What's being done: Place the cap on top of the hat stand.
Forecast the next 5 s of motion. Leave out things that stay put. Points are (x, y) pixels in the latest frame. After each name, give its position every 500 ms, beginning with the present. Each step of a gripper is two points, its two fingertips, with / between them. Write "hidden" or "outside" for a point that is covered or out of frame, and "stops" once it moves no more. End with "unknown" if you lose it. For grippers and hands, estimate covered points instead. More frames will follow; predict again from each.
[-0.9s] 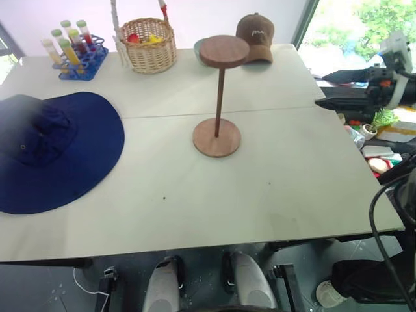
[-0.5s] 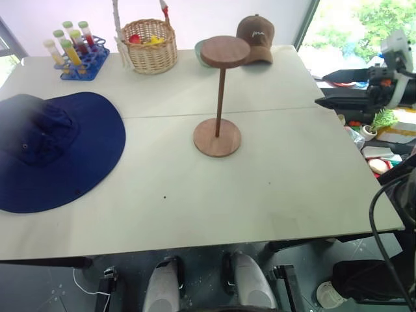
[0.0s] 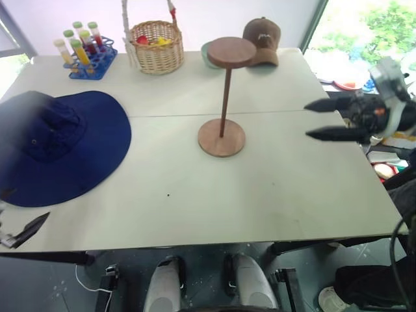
navy wide-brimmed hat: (55, 147) (61, 143) (62, 137) (62, 131) (63, 131) (63, 131) (62, 131) (66, 129) (63, 130) (73, 120) (82, 112)
left gripper: (16, 189)/(50, 212) (49, 174)/(77, 194) (61, 164)/(85, 184) (62, 163)/(81, 182) (60, 154)/(80, 173) (60, 149)/(81, 169) (53, 157)/(75, 177) (18, 164)/(40, 182) (23, 162)/(44, 180) (41, 144)/(61, 164) (63, 127)/(82, 148)
right gripper: (304, 108)/(305, 133) (295, 124)/(296, 153) (288, 121)/(287, 150) (284, 119)/(281, 148) (288, 121)/(286, 149) (289, 119)/(286, 148) (288, 118)/(285, 146) (285, 114)/(283, 142) (289, 122)/(287, 150) (289, 120)/(287, 147) (289, 118)/(285, 146)

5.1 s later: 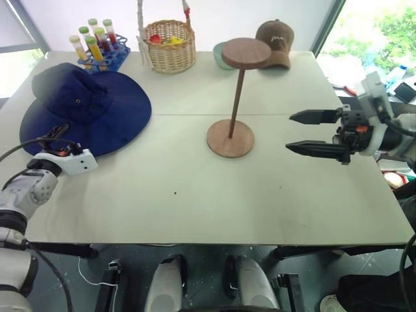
navy wide-brimmed hat: (84, 111) (85, 106) (89, 82) (94, 53) (132, 15) (209, 34) (229, 92) (228, 112) (228, 111) (235, 112) (230, 112)
left gripper: (68, 124)/(86, 145) (77, 125)/(82, 129) (68, 91)/(71, 94) (56, 50)/(59, 53) (77, 1)/(81, 4) (156, 22)/(159, 24) (183, 81)/(184, 84) (192, 124)/(192, 127) (188, 135)/(189, 138) (172, 120)/(180, 140) (112, 110)/(127, 137)
right gripper: (289, 118)/(285, 146) (288, 118)/(284, 146) (295, 107)/(289, 135) (302, 95)/(295, 124) (316, 83)/(307, 113) (356, 68)/(341, 99) (370, 69)/(354, 99) (360, 74)/(344, 104) (352, 80)/(337, 109) (351, 87)/(338, 118) (353, 91)/(345, 121)

